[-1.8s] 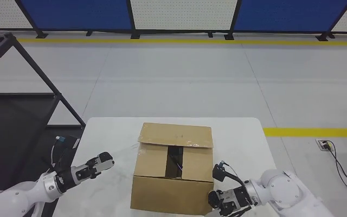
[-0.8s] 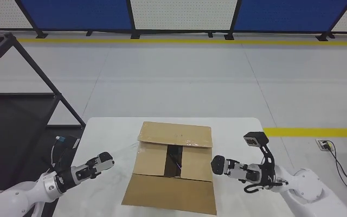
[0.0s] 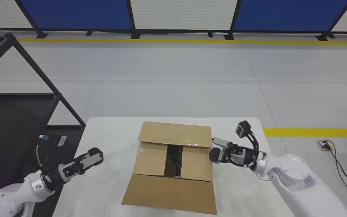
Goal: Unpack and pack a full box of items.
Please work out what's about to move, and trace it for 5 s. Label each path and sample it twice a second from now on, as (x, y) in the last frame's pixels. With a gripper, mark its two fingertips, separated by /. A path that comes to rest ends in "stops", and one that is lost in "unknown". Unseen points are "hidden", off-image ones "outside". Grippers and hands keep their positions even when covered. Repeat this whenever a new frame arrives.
cardboard box: (172, 167) (172, 167) (172, 166) (172, 165) (173, 156) (173, 155) (173, 157) (173, 160) (173, 156) stops
robot's left gripper: (101, 153)/(99, 157) (96, 152)/(91, 155) (99, 154)/(94, 156) (100, 157)/(96, 159) (100, 157)/(96, 159) (100, 157)/(96, 159) (100, 157)/(96, 159) (100, 157)/(96, 159) (100, 157)/(96, 159) (100, 157)/(96, 159) (87, 158)/(85, 157)
robot's right gripper: (214, 138)/(210, 154) (210, 130)/(208, 150) (212, 113)/(204, 130) (211, 112)/(203, 129) (220, 91)/(210, 113) (214, 90)/(203, 112) (210, 92)/(201, 116) (206, 94)/(199, 118) (205, 89)/(196, 111) (186, 108)/(184, 127) (187, 108)/(187, 128)

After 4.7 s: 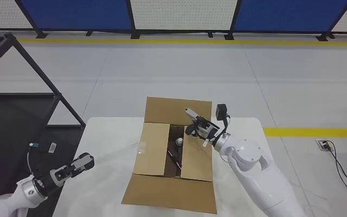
robot's left gripper: (92, 158)/(90, 157) (87, 158)/(85, 157) (83, 159)/(84, 154) (82, 159)/(81, 155) (78, 156)/(73, 152) (79, 156)/(72, 152) (79, 156)/(72, 152) (77, 156)/(68, 152) (79, 160)/(76, 154) (85, 161)/(85, 156) (84, 160)/(83, 154)
robot's right gripper: (187, 108)/(188, 128) (170, 121)/(178, 138) (158, 133)/(172, 147) (153, 132)/(167, 146) (152, 128)/(163, 142) (132, 126)/(146, 137) (132, 126)/(146, 137) (112, 136)/(129, 143) (97, 137)/(119, 143) (96, 141)/(120, 147) (99, 142)/(124, 149)

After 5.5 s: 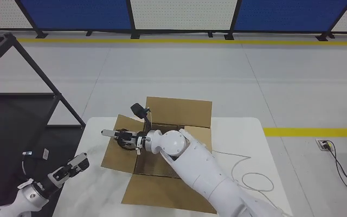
robot's left gripper: (85, 159)/(84, 154) (85, 159)/(81, 156) (82, 156)/(75, 156) (77, 155)/(64, 155) (78, 159)/(65, 157) (76, 159)/(62, 158) (79, 159)/(66, 157) (89, 159)/(75, 159) (105, 157)/(100, 163) (134, 155)/(145, 165) (154, 152)/(169, 160)
robot's right gripper: (101, 131)/(121, 138) (121, 122)/(132, 129) (127, 136)/(136, 141) (105, 139)/(123, 146) (101, 135)/(124, 144) (104, 135)/(127, 146) (100, 135)/(123, 143) (110, 127)/(126, 133) (153, 133)/(156, 133) (202, 147)/(194, 140) (223, 148)/(218, 145)

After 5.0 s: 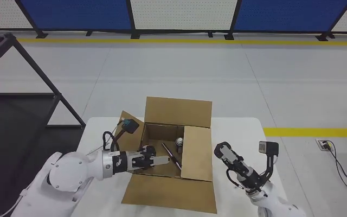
robot's left gripper: (154, 152)/(169, 160) (156, 155)/(173, 160) (176, 155)/(194, 157) (191, 149)/(210, 151) (207, 144)/(228, 149) (222, 148)/(246, 152) (224, 144)/(246, 147) (210, 128)/(223, 130) (199, 127)/(211, 132) (191, 118)/(198, 121) (169, 114)/(169, 116)
robot's right gripper: (223, 148)/(218, 145) (225, 148)/(219, 146) (256, 165)/(242, 160) (244, 171)/(235, 166) (232, 197)/(222, 178) (254, 198)/(236, 177) (241, 170)/(235, 168) (240, 161)/(239, 166) (237, 159)/(237, 166) (232, 156)/(234, 165) (229, 156)/(232, 167)

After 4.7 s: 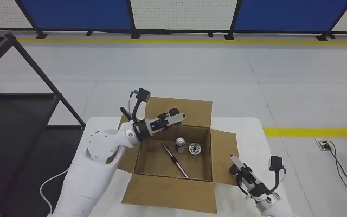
robot's left gripper: (179, 114)/(183, 116) (169, 115)/(169, 117) (181, 116)/(180, 115) (186, 118)/(188, 117) (170, 111)/(167, 112) (132, 110)/(121, 111) (125, 115)/(107, 117) (103, 111)/(79, 110) (86, 125)/(59, 119) (86, 128)/(61, 120) (84, 134)/(56, 123)
robot's right gripper: (232, 155)/(234, 165) (230, 156)/(231, 167) (233, 156)/(232, 166) (232, 154)/(225, 159) (226, 155)/(221, 159) (226, 155)/(221, 160) (210, 157)/(209, 158) (195, 155)/(201, 156) (160, 159)/(184, 152) (156, 156)/(184, 149) (155, 154)/(185, 145)

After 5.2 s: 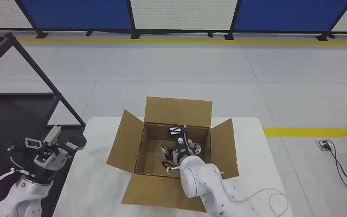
small spray can with white top: hidden hidden hidden hidden hidden hidden (191, 142) (218, 145) (242, 152) (254, 159) (256, 160)
robot's right gripper: (159, 150)/(190, 143) (163, 145)/(192, 139) (167, 144)/(190, 139) (173, 140)/(183, 139) (174, 141)/(185, 139) (176, 142)/(188, 140) (180, 141)/(192, 138) (216, 144)/(230, 144) (241, 149)/(255, 153) (250, 153)/(263, 159) (255, 153)/(267, 159)

